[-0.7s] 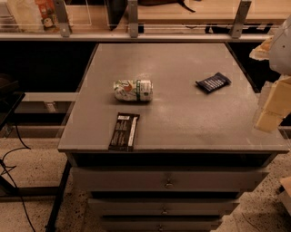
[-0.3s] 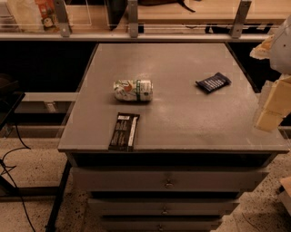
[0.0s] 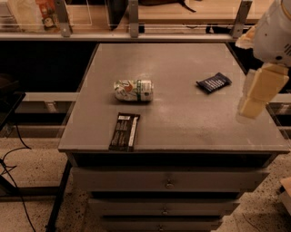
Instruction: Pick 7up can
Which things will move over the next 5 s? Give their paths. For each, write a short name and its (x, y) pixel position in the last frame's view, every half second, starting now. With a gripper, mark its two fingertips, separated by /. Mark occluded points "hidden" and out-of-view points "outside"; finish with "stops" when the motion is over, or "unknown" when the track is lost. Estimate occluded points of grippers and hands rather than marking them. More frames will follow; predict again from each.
robot gripper: (245, 121)/(241, 107) (213, 102)/(210, 90) (167, 94)/(167, 81) (165, 95)/(164, 81) (158, 98)/(158, 83) (149, 102)/(149, 84) (143, 104)/(144, 85) (139, 106)/(141, 86) (134, 107)/(136, 87) (129, 108)/(131, 87) (127, 105)/(129, 87)

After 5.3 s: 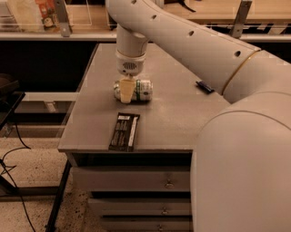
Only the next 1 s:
green and white 7up can: (133, 91) (139, 86) (145, 81)
robot gripper: (126, 102)/(128, 87) (131, 98)/(133, 83) (136, 93)/(139, 79)

